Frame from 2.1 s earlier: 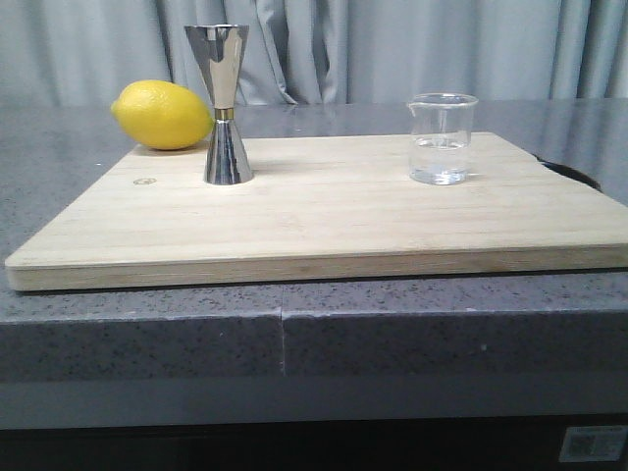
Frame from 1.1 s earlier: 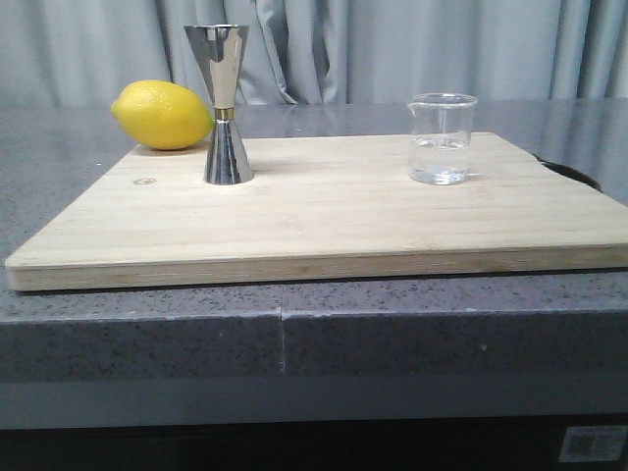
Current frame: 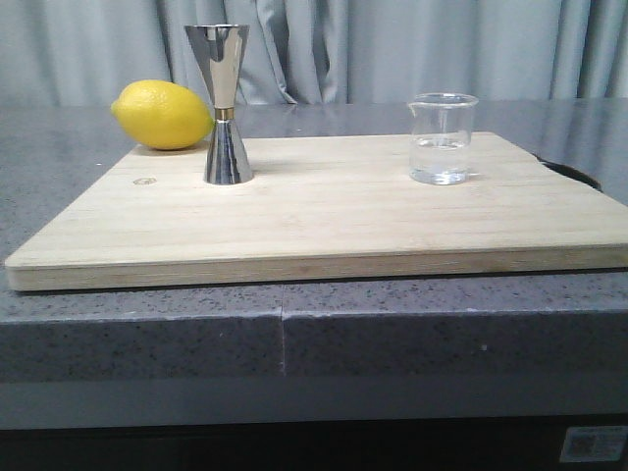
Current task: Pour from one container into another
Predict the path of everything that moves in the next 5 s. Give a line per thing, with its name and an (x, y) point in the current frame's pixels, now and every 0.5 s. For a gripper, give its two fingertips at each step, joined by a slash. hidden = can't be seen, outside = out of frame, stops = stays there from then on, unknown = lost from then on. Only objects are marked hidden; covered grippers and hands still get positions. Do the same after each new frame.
robot's left gripper: outside outside outside outside outside outside outside outside outside/(85, 5) (121, 71)/(130, 64) (151, 93)/(160, 92)

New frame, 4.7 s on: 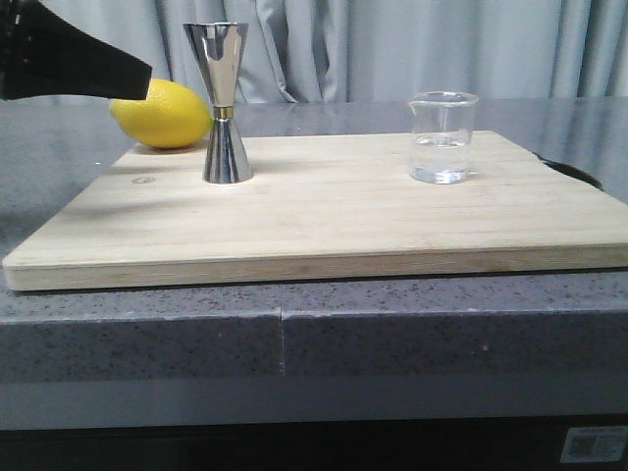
steel jigger: (223, 103) (223, 103) (223, 103) (223, 103) (223, 102) (224, 96) (226, 90) (228, 87) (230, 88) (233, 90) (245, 63)
robot's left gripper: (139, 82)/(146, 78) (180, 99)/(188, 101) (208, 73)/(217, 75) (242, 124)/(251, 127) (244, 119)/(253, 119) (245, 118)/(251, 118) (247, 111)/(250, 111) (249, 99)/(252, 99) (248, 106)/(251, 105) (250, 106)/(253, 105) (279, 75)/(282, 74)
robot's right gripper: outside outside outside outside outside outside outside outside (606, 32)/outside (591, 61)/outside (496, 99)/(584, 95)

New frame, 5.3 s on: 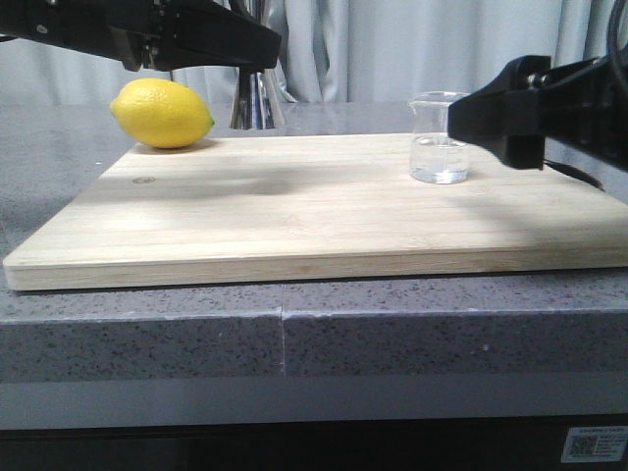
steel jigger: (254, 43) (277, 45) (277, 45) (277, 45) (277, 45) (277, 45) (293, 47) (293, 47) (302, 51) stops
small glass beaker: (442, 138) (442, 138) (442, 138) (441, 138) (437, 137) (433, 134) (437, 49) hidden hidden hidden hidden
robot's left gripper: (279, 47)/(282, 46) (300, 48)/(303, 46) (300, 48)/(303, 46) (300, 48)/(303, 46) (301, 48)/(305, 46) (301, 48)/(305, 46) (317, 47)/(321, 46) (320, 47)/(324, 46) (328, 50)/(331, 48) stops
robot's right gripper: (470, 118)/(553, 112) (432, 134)/(508, 126) (398, 141)/(469, 133) (408, 137)/(456, 132) (412, 135)/(451, 130) (408, 131)/(447, 126) (411, 46)/(450, 35) outside outside outside outside

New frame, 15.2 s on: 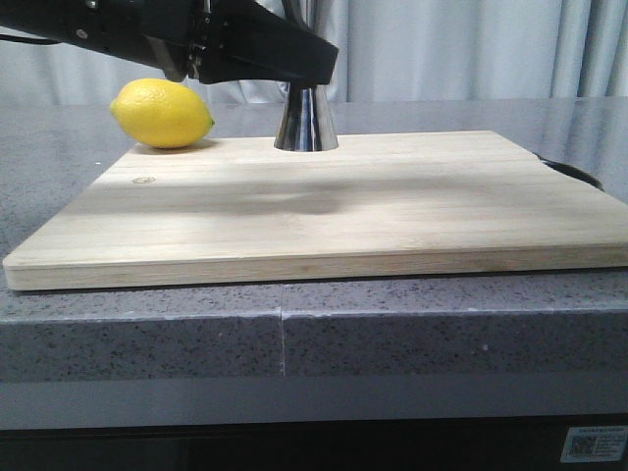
small glass beaker: hidden hidden hidden hidden hidden (494, 52) (459, 99) (477, 102) (480, 113) (477, 122) (477, 122)
robot's right gripper: outside outside outside outside outside (474, 46)/(514, 34) (436, 104)/(471, 96) (457, 96)/(491, 89) (463, 119)/(497, 111) (458, 126)/(492, 118) (458, 125)/(492, 117)

